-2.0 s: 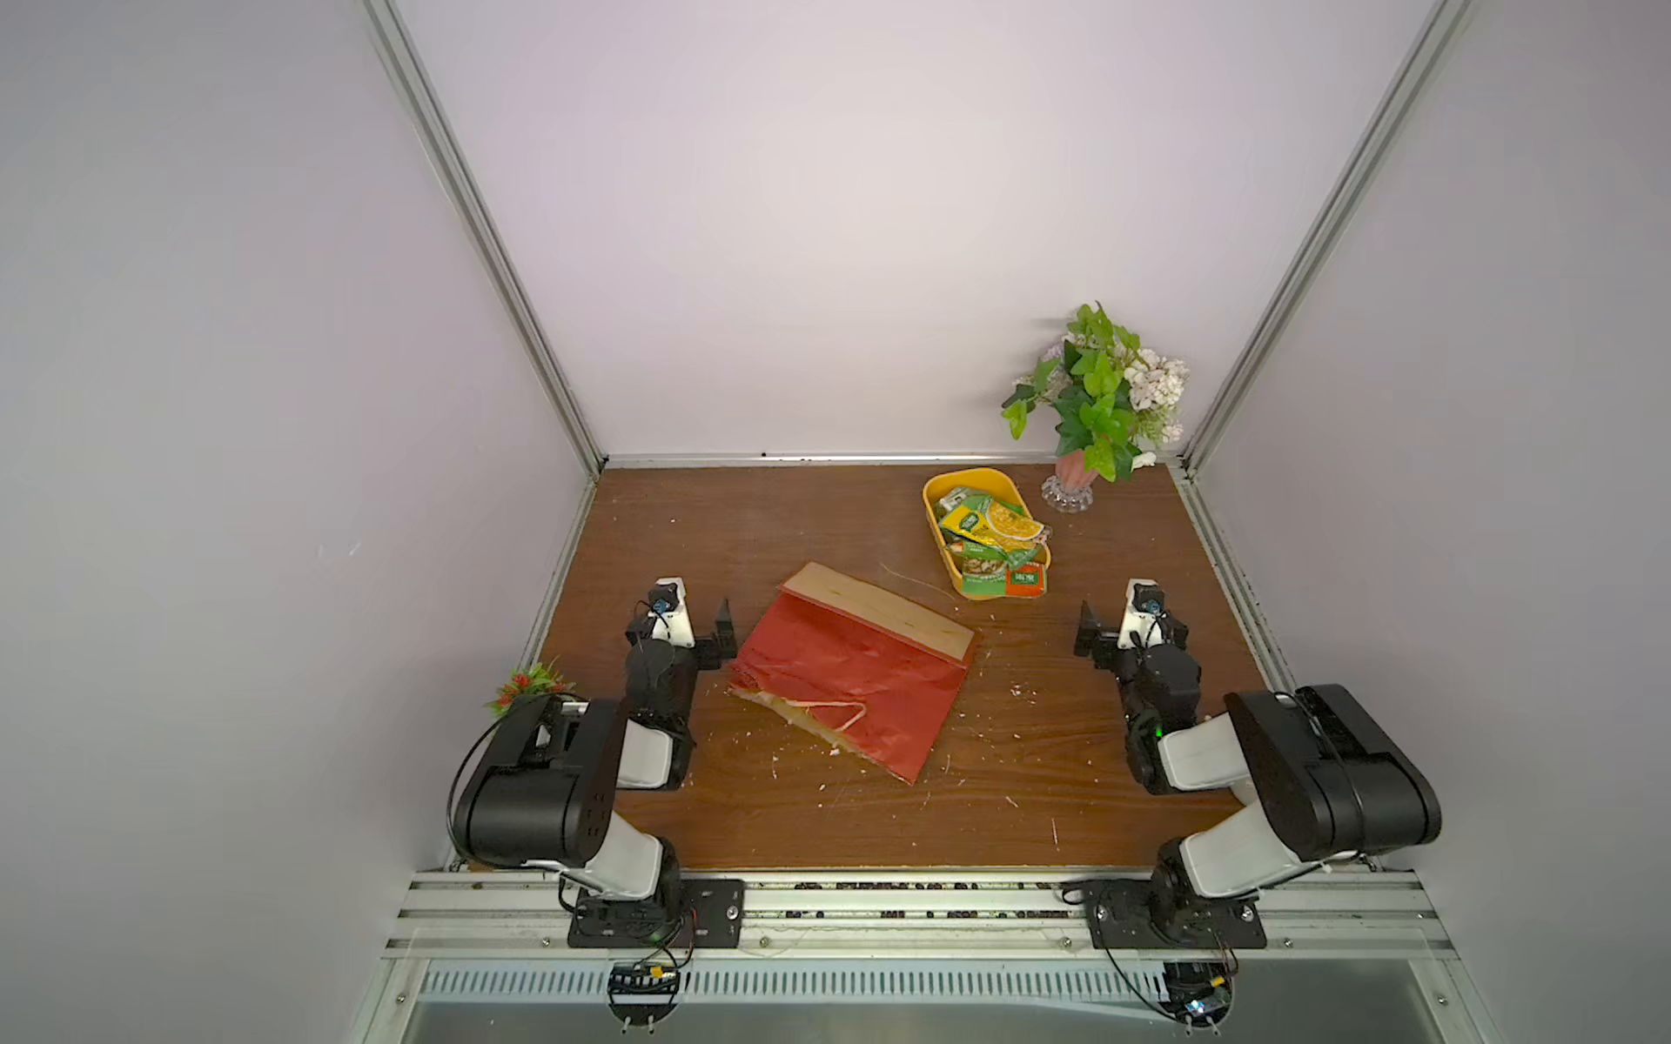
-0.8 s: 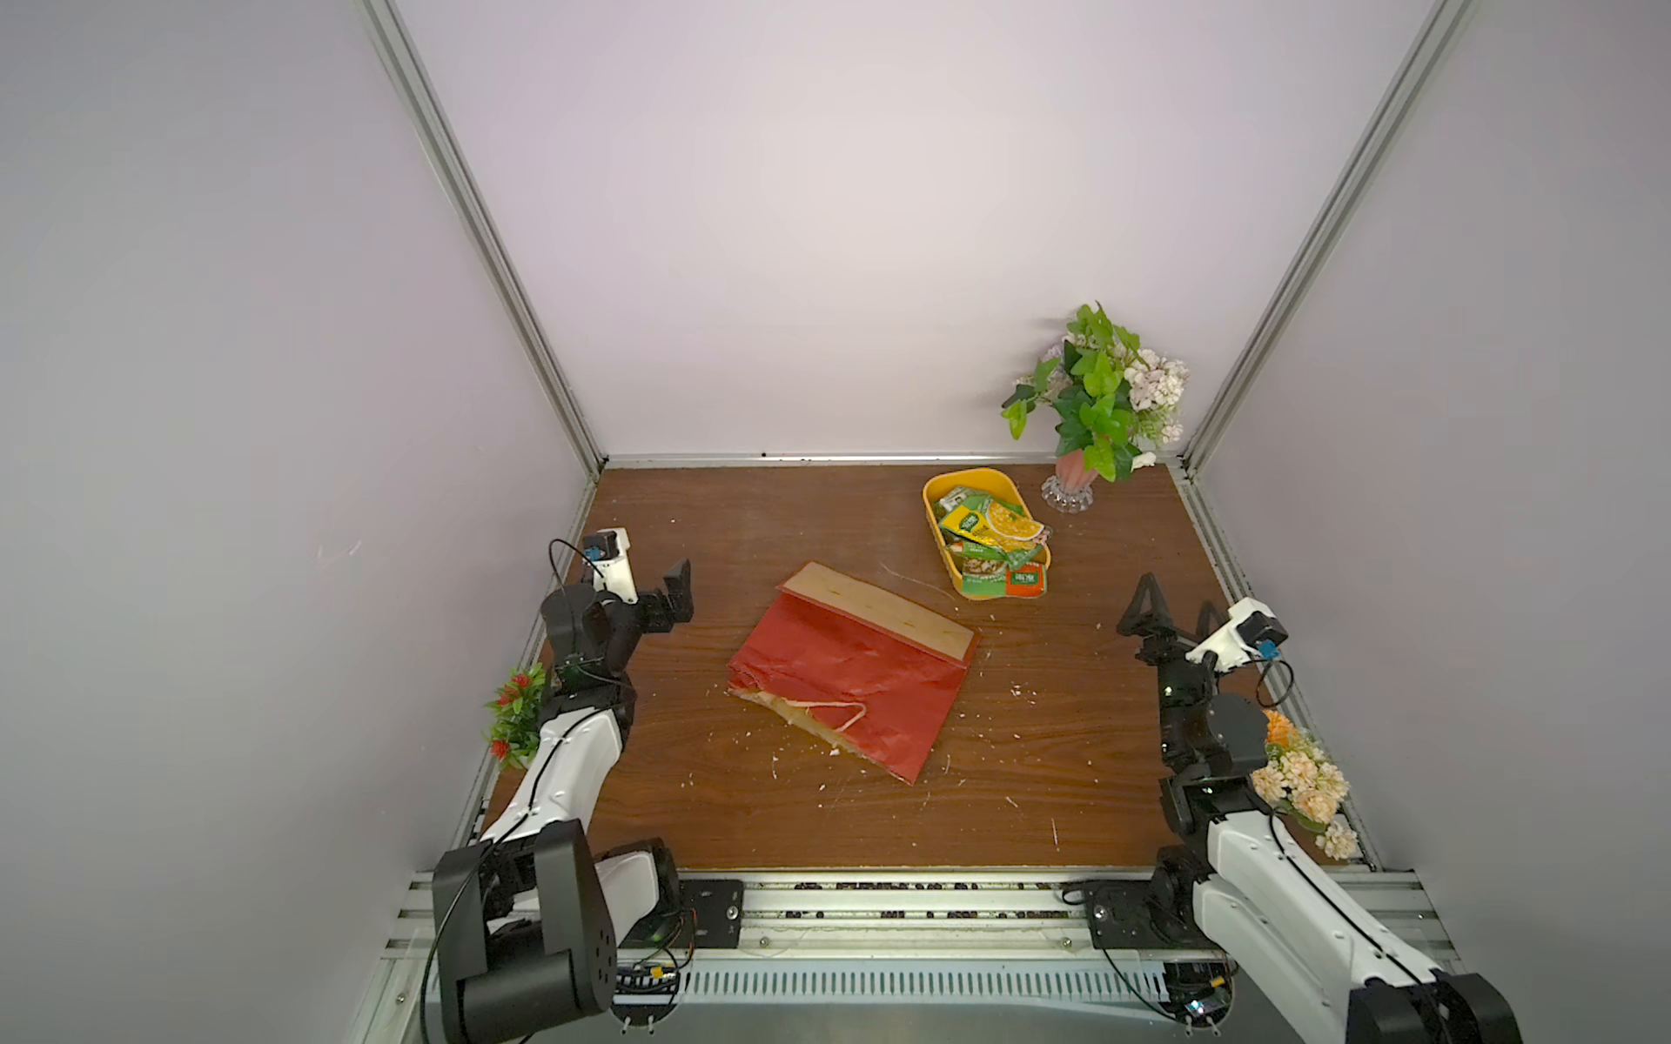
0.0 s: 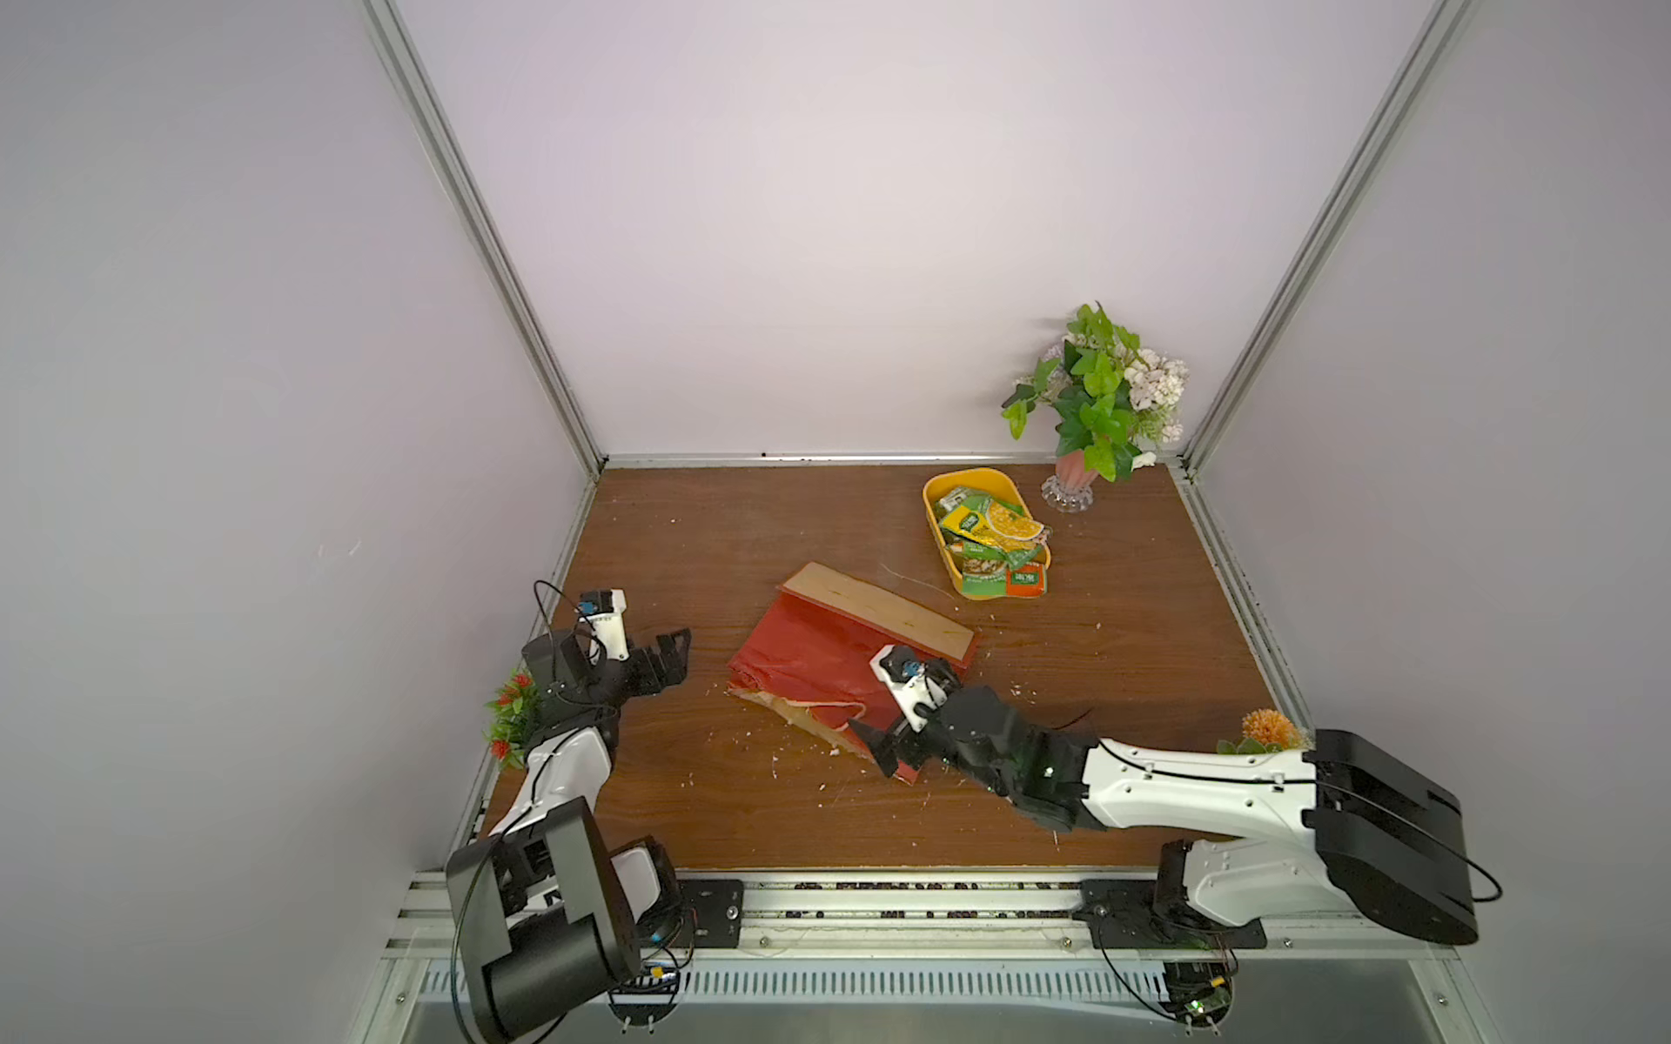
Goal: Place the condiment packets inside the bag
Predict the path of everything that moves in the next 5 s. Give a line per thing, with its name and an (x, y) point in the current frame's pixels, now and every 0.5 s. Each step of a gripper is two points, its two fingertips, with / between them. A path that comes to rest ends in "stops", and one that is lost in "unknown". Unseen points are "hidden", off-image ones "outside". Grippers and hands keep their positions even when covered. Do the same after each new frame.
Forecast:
red paper bag: (851, 671) (851, 671) (851, 671) (851, 671) (815, 641) (765, 611) (769, 604) (782, 588) (783, 587) (783, 560) (774, 537)
robot's left gripper: (633, 643)/(688, 633) (624, 643)/(677, 631) (627, 640)/(680, 631) (631, 642)/(684, 635) (637, 596)/(689, 607) (680, 595)/(722, 621) (690, 593)/(727, 625) (722, 587)/(754, 622) (734, 564)/(775, 583) (737, 544)/(739, 545) (732, 518)/(734, 519)
robot's right gripper: (849, 720)/(896, 668) (797, 753)/(833, 701) (795, 720)/(818, 690) (806, 690)/(811, 684) (791, 613)/(792, 612) (772, 579)/(773, 578) (780, 573)/(781, 573) (801, 562)/(802, 562) (800, 562)/(801, 562) (805, 549)/(806, 549) (798, 499)/(800, 499)

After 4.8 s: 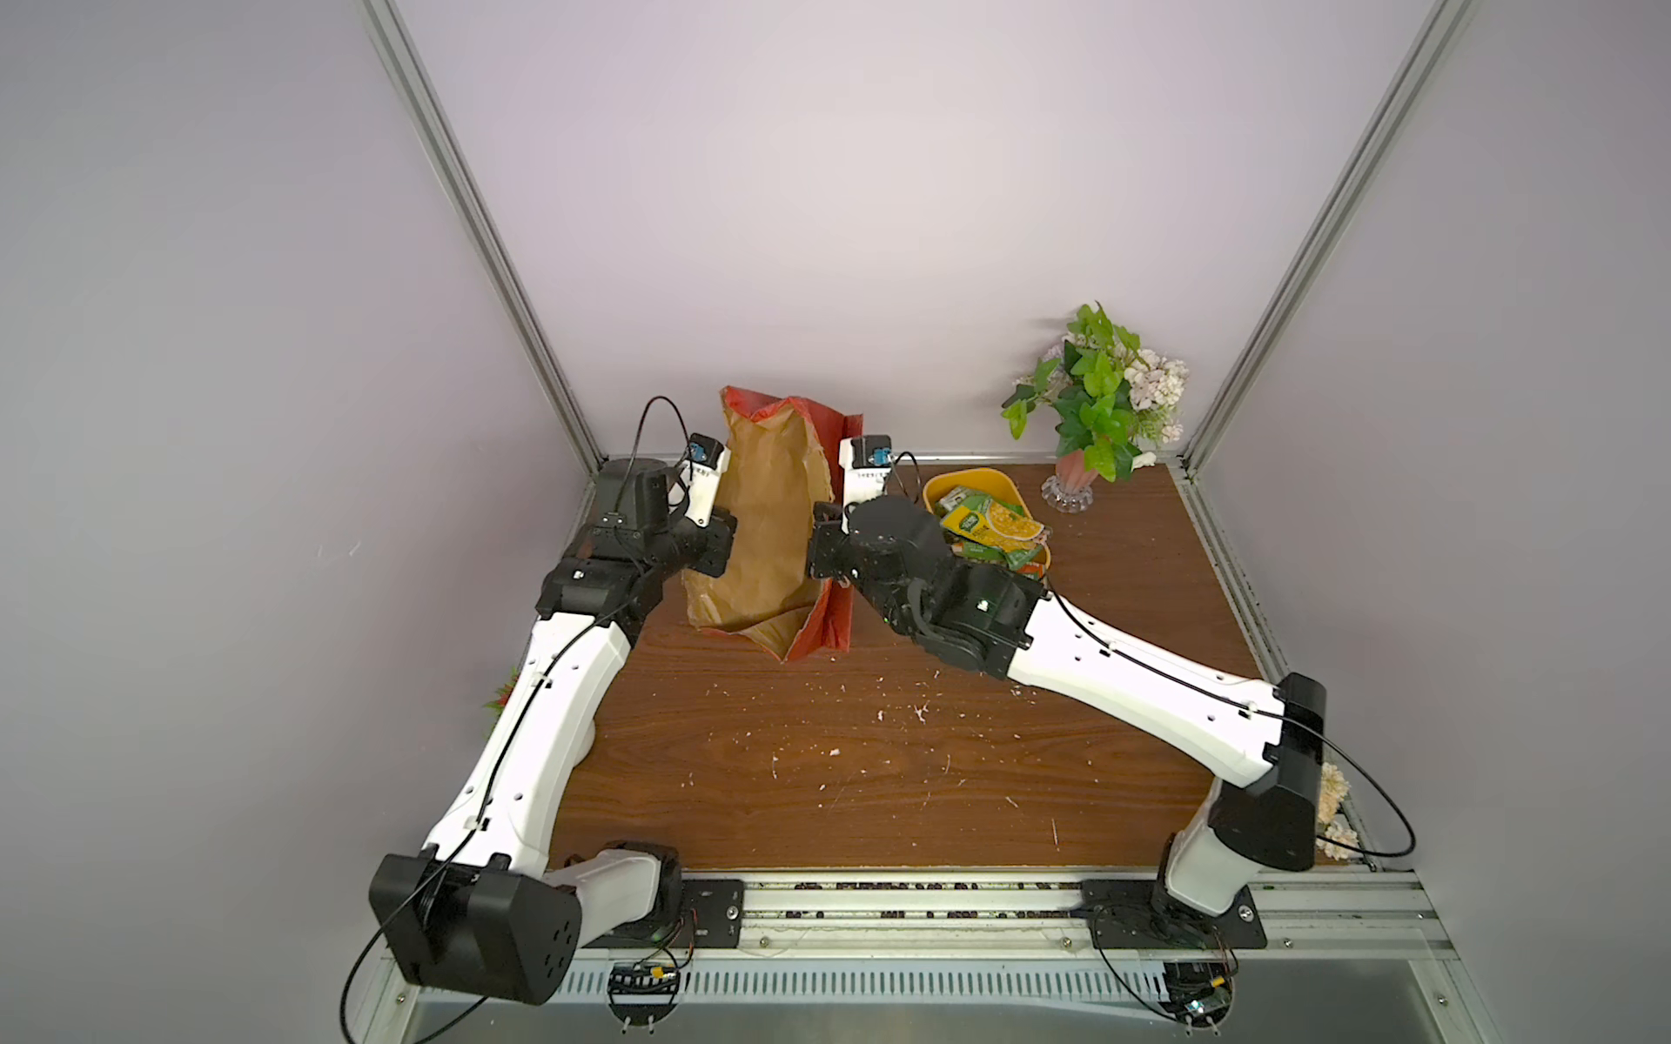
red paper bag: (778, 530) (768, 548) (777, 563) (810, 608) (812, 605) (810, 595) stops
robot's left gripper: (723, 514)/(726, 514) (702, 520)/(704, 521) (684, 526)/(686, 527) (708, 514)/(757, 540) (673, 490)/(750, 520) (618, 529)/(692, 535) (631, 579)/(699, 580) (651, 614)/(711, 612) stops
robot's right gripper: (811, 507)/(812, 506) (818, 521)/(819, 520) (868, 546)/(870, 546) (863, 573)/(864, 573) (854, 549)/(856, 549) (827, 534)/(851, 530) (807, 463)/(871, 452) (941, 500)/(1001, 503) (991, 541)/(1038, 549) (940, 546)/(984, 526) (945, 533)/(984, 511)

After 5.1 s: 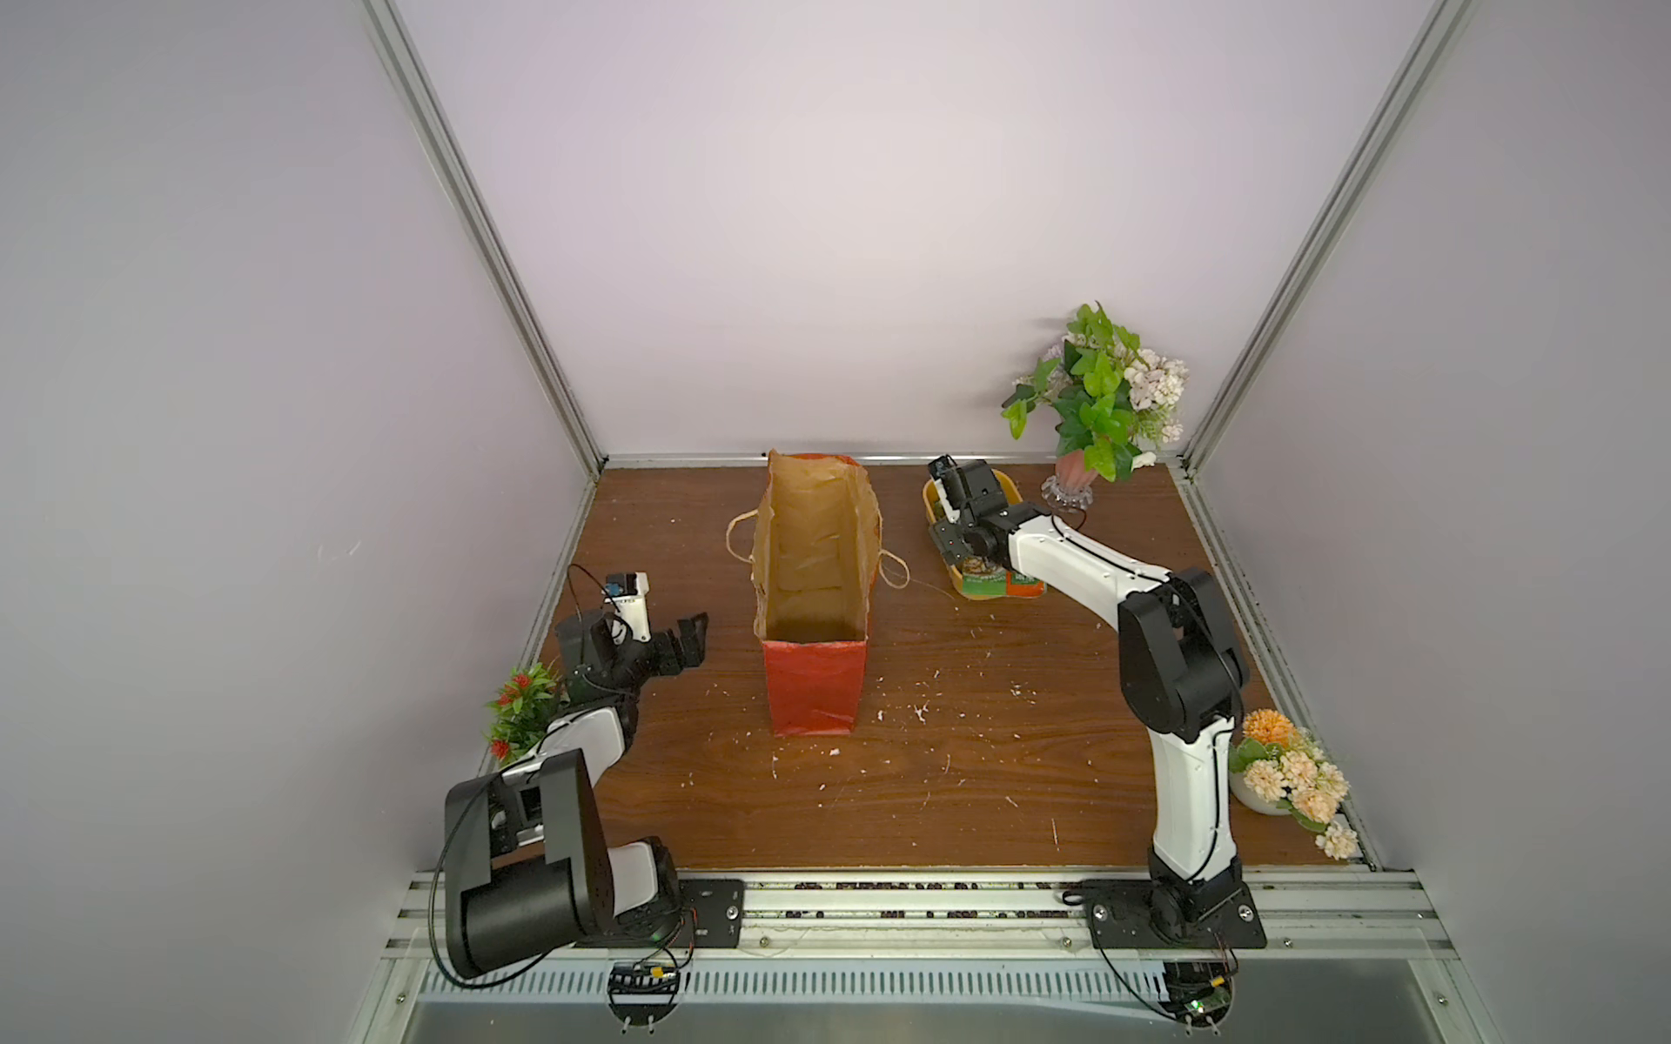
yellow condiment packet: hidden hidden hidden (987, 522) (987, 520) (1000, 500) (998, 453) (899, 456) (826, 502) (798, 591) (799, 598)
robot's right gripper: (946, 533)/(984, 511) (960, 529)/(984, 514) (947, 515)/(977, 499) (967, 533)/(1003, 515) (972, 537)/(991, 527) (992, 517)/(992, 517) (996, 461)/(997, 461) (905, 468)/(905, 468) (830, 518)/(830, 518) (812, 492)/(844, 483) (955, 465)/(1002, 462)

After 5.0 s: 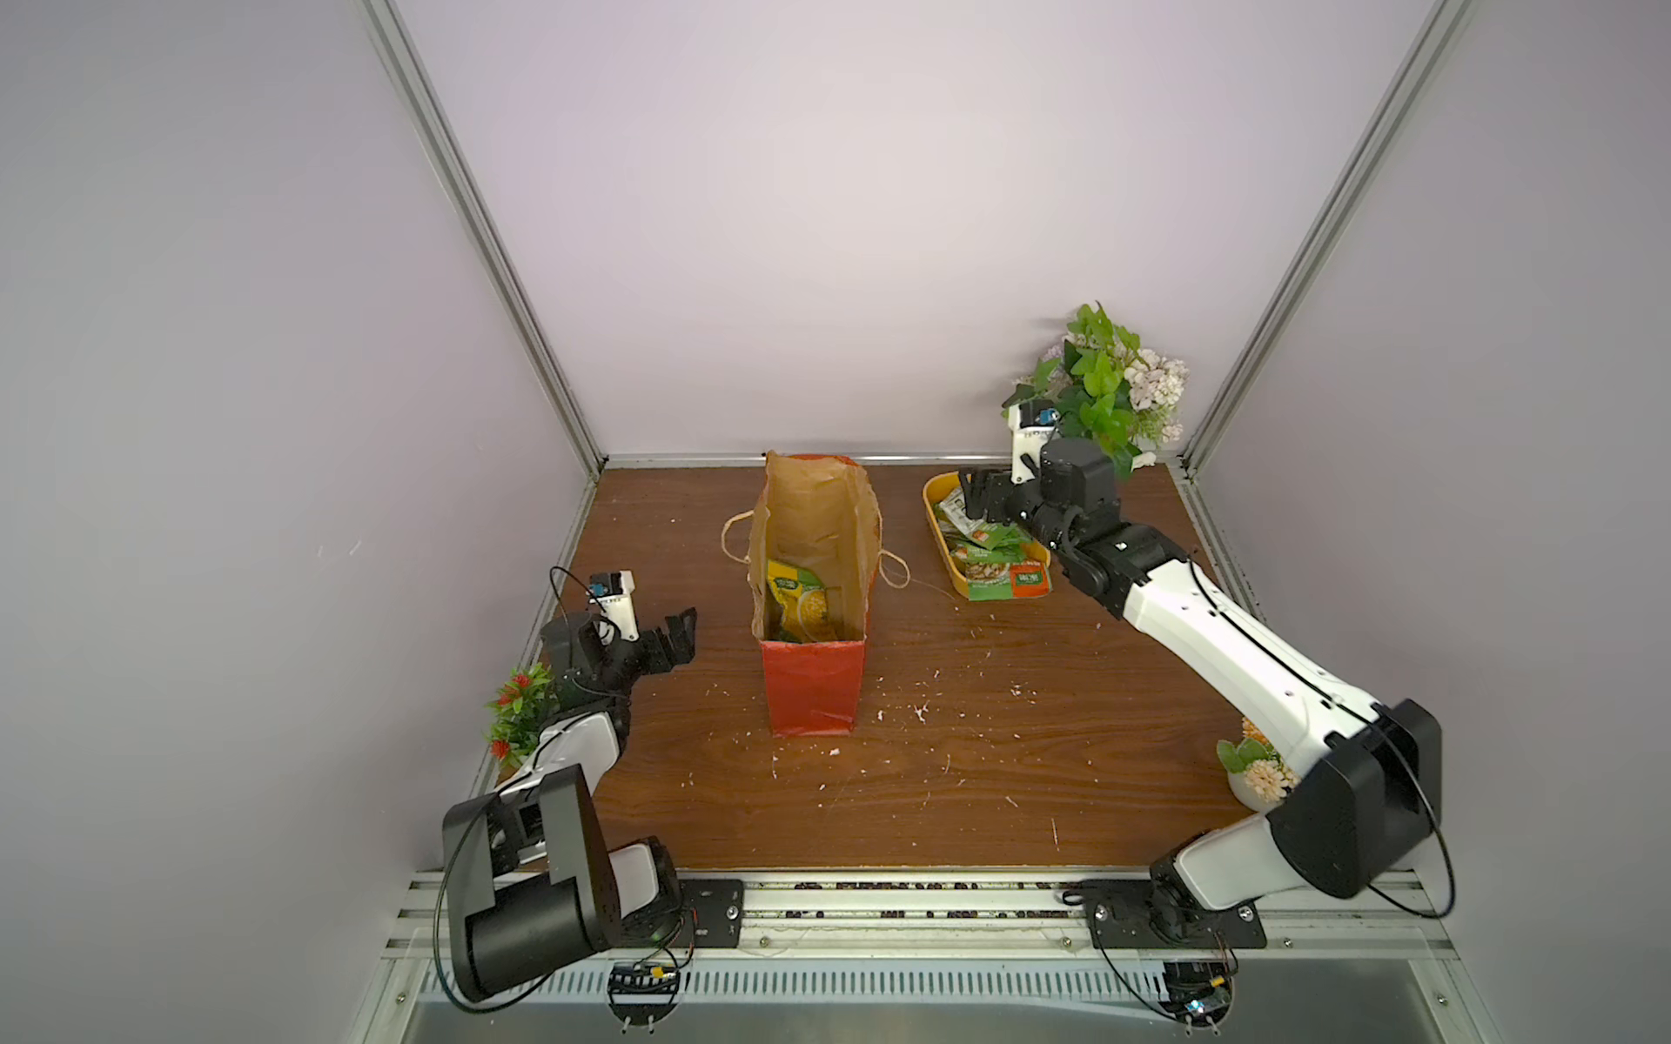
green and orange condiment packet: (982, 525) (982, 525) (982, 525) (982, 525) (987, 521) (1001, 499) (987, 462) (900, 464) (826, 493) (815, 587) (801, 616)
robot's right gripper: (957, 472)/(1004, 468) (936, 534)/(980, 522) (936, 520)/(974, 509) (953, 517)/(985, 508) (966, 512)/(974, 510) (996, 486)/(996, 486) (1008, 448)/(1008, 448) (943, 442)/(943, 442) (842, 499)/(842, 499) (831, 484)/(847, 479) (936, 430)/(976, 423)

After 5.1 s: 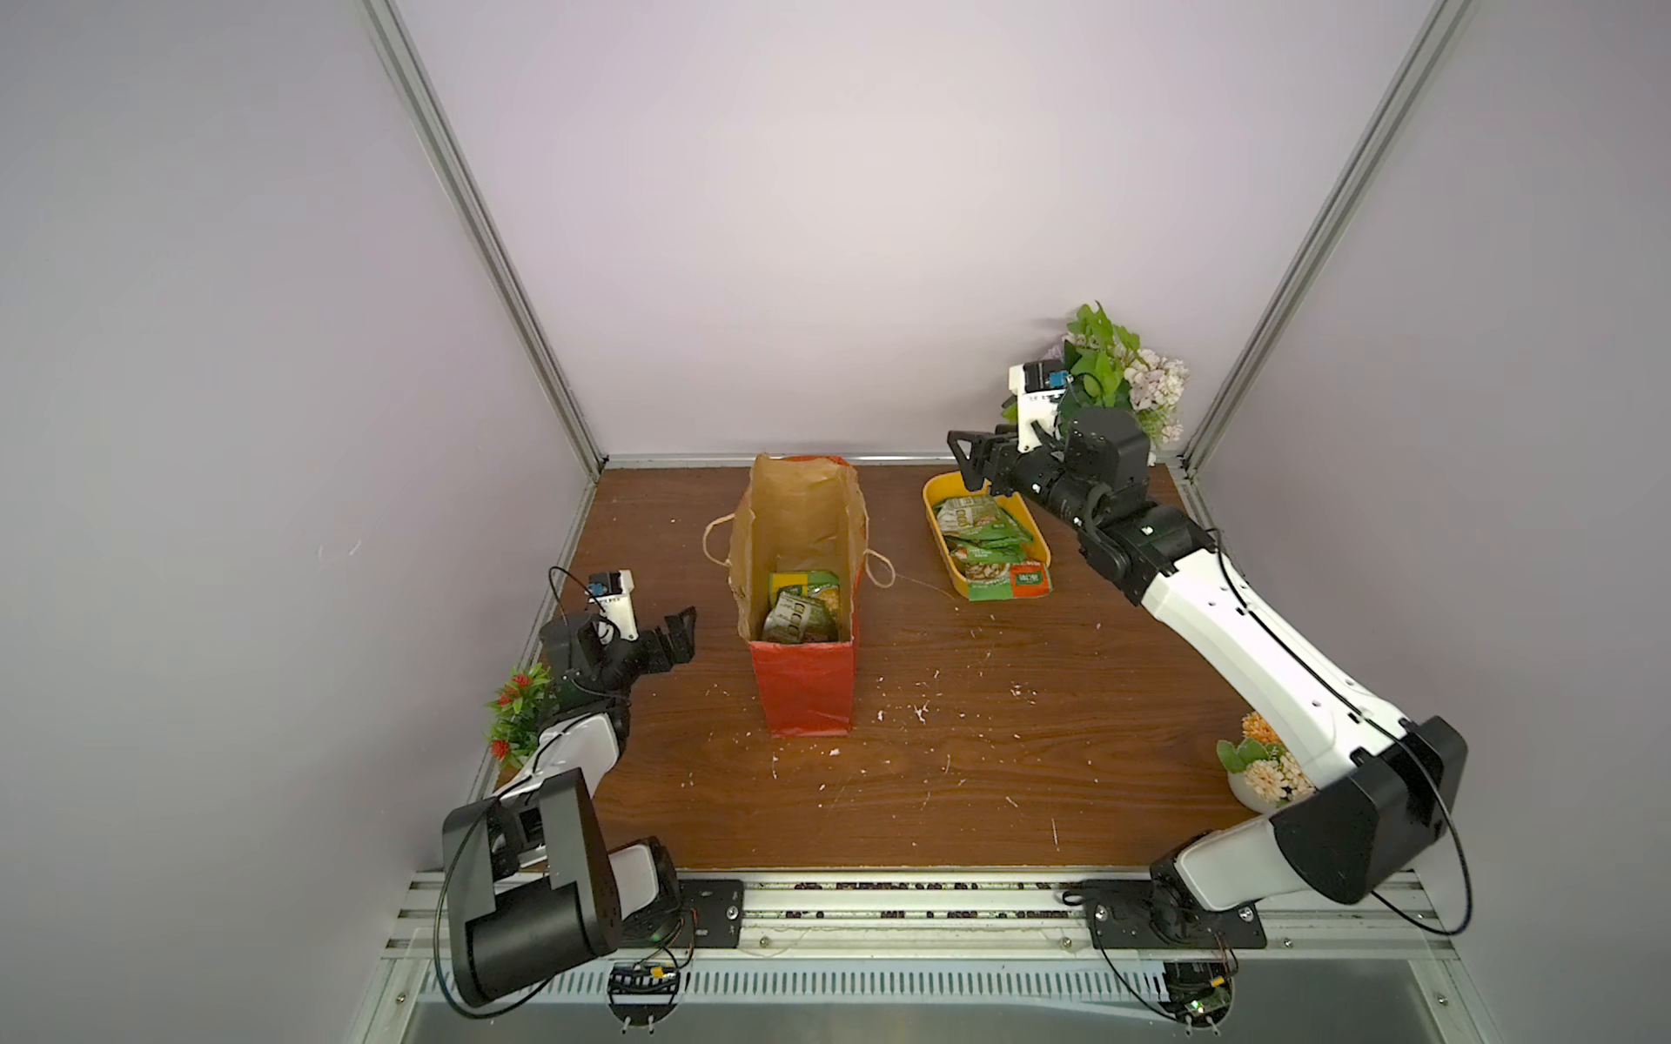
orange and green soup packet: (982, 525) (982, 525) (982, 525) (982, 525) (985, 522) (996, 508) (983, 477) (931, 463) (856, 472) (797, 582) (791, 579)
robot's right gripper: (944, 437)/(988, 429) (948, 536)/(987, 524) (949, 533)/(985, 521) (947, 535)/(982, 522) (956, 526)/(967, 522) (986, 485)/(986, 485) (997, 453)/(997, 453) (952, 434)/(952, 434) (860, 442)/(860, 442) (792, 473)/(821, 460) (902, 442)/(947, 429)

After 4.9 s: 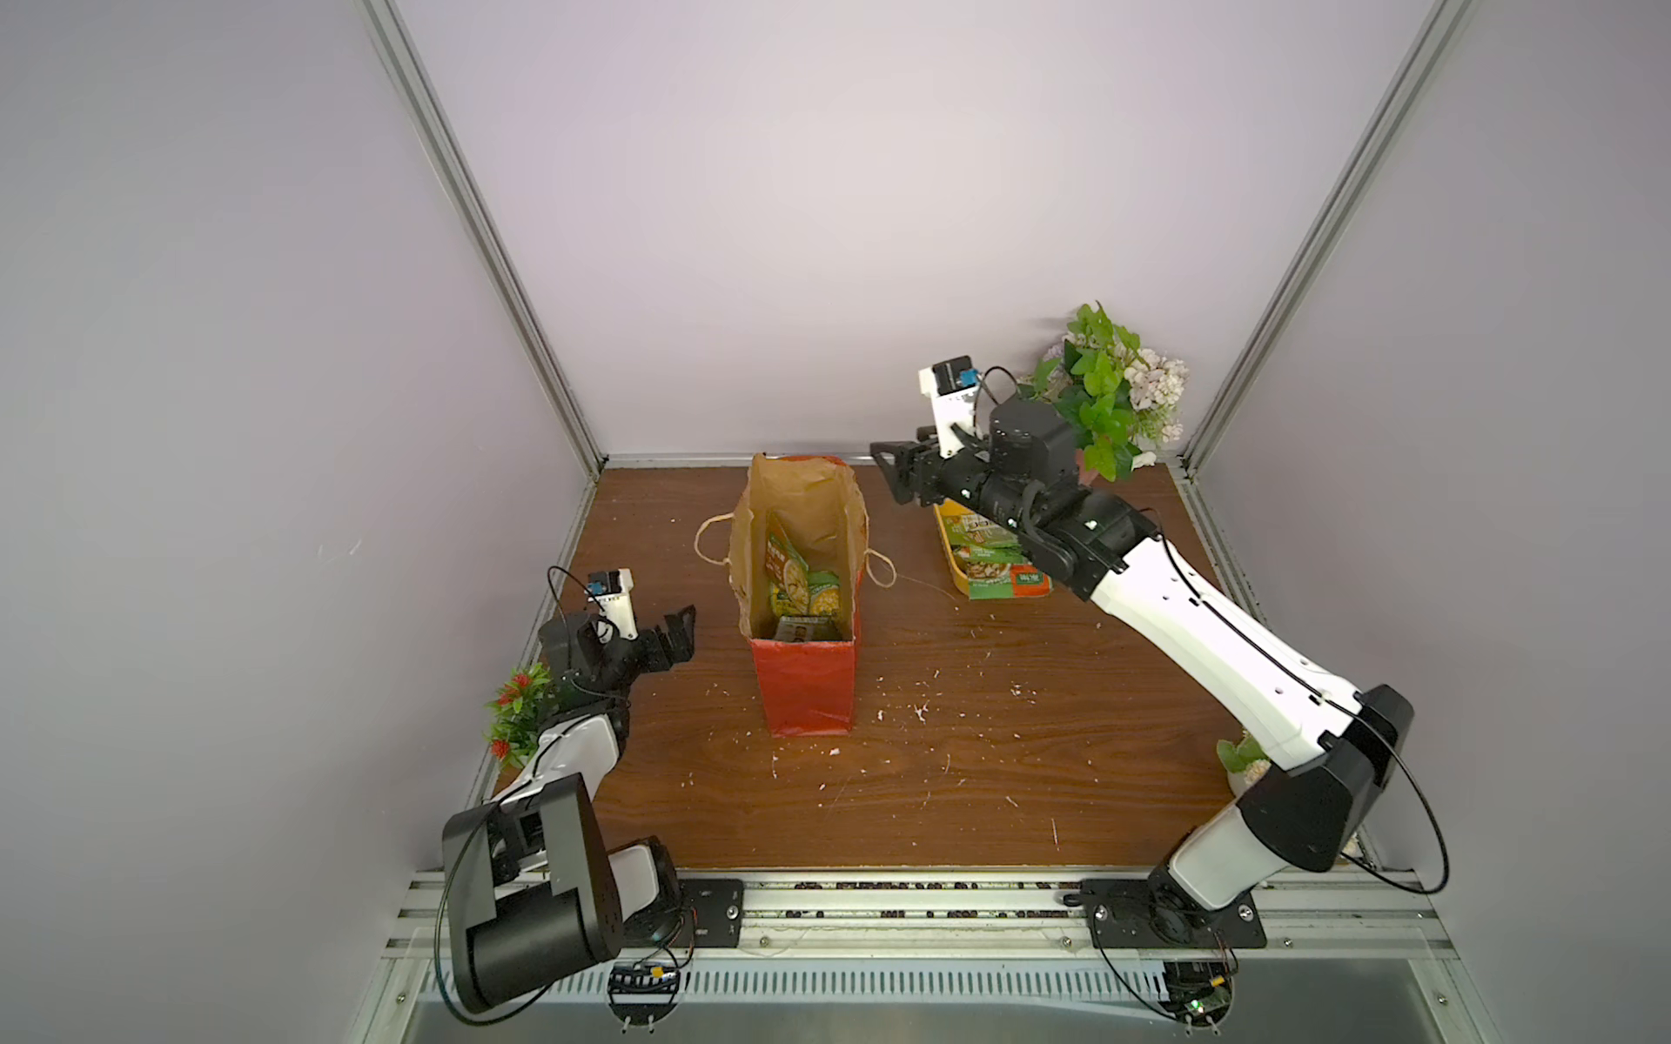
green condiment packet: (990, 532) (990, 532) (990, 532) (989, 532) (988, 531) (987, 528) (987, 525) (998, 504) (998, 483) (993, 453) (935, 438)
green and white condiment packet: (992, 543) (992, 543) (992, 543) (992, 542) (990, 537) (990, 534) (990, 530) (1003, 512) (1005, 507) (984, 522) (984, 522)
robot's right gripper: (873, 445)/(915, 430) (964, 551)/(1010, 532) (969, 570)/(1009, 550) (966, 548)/(1000, 530) (966, 529)/(981, 521) (963, 531)/(983, 520) (958, 548)/(979, 534) (985, 509)/(985, 509) (1003, 459)/(1003, 459) (1003, 441)/(1003, 441) (920, 420)/(921, 420)

